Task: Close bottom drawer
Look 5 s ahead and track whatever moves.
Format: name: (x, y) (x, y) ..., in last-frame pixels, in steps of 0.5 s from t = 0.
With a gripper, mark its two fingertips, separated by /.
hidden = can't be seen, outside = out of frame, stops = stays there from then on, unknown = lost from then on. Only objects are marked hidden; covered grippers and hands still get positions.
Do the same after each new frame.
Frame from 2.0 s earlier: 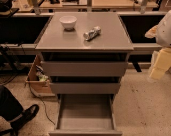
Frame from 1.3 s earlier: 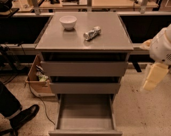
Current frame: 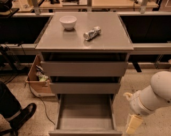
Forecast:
robot gripper with yellow fingers: (124, 95)/(128, 134) (115, 103)/(117, 135) (104, 114)/(106, 135) (98, 119)/(100, 135) (95, 124)/(98, 135) (96, 125)/(98, 135) (98, 127)/(99, 135) (97, 132)/(99, 135) (99, 135)/(99, 135) (99, 135)/(99, 135) (97, 135)/(98, 135)

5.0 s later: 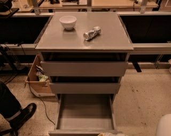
grey bottom drawer: (85, 114) (85, 112) (85, 110) (86, 107) (86, 104) (86, 104) (86, 103) (85, 102) (85, 101) (85, 99) (85, 97)
robot gripper with yellow fingers: (97, 135)/(98, 135) (92, 135)/(92, 135) (90, 133)/(90, 135) (85, 130)/(85, 132) (79, 126)/(80, 128) (79, 125)/(79, 127) (78, 124)/(78, 126) (76, 122)/(77, 124) (74, 120)/(74, 122) (71, 118)/(72, 120) (68, 114)/(69, 116)

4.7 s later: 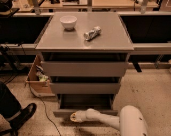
grey bottom drawer: (85, 99) (85, 96) (85, 94) (85, 93) (85, 92) (85, 92) (85, 92) (85, 90) (85, 90) stops
robot gripper with yellow fingers: (70, 117)/(71, 119) (67, 113)/(68, 115) (67, 110)/(67, 112) (66, 108)/(67, 110) (65, 107)/(66, 109) (66, 107)/(66, 109) (66, 105)/(66, 107) (67, 103)/(67, 105) (67, 101)/(67, 103) (66, 100)/(66, 102) (70, 98)/(70, 100)

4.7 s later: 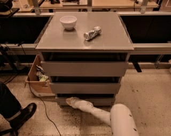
robot gripper with yellow fingers: (66, 99)/(66, 101) (71, 98)/(71, 100) (76, 96)/(76, 98) (79, 95)/(79, 98) (81, 99)/(81, 101) (85, 99)/(85, 101) (88, 92)/(87, 94) (90, 86)/(89, 88) (92, 86)/(91, 88) (94, 87)/(94, 89) (100, 90)/(100, 93)

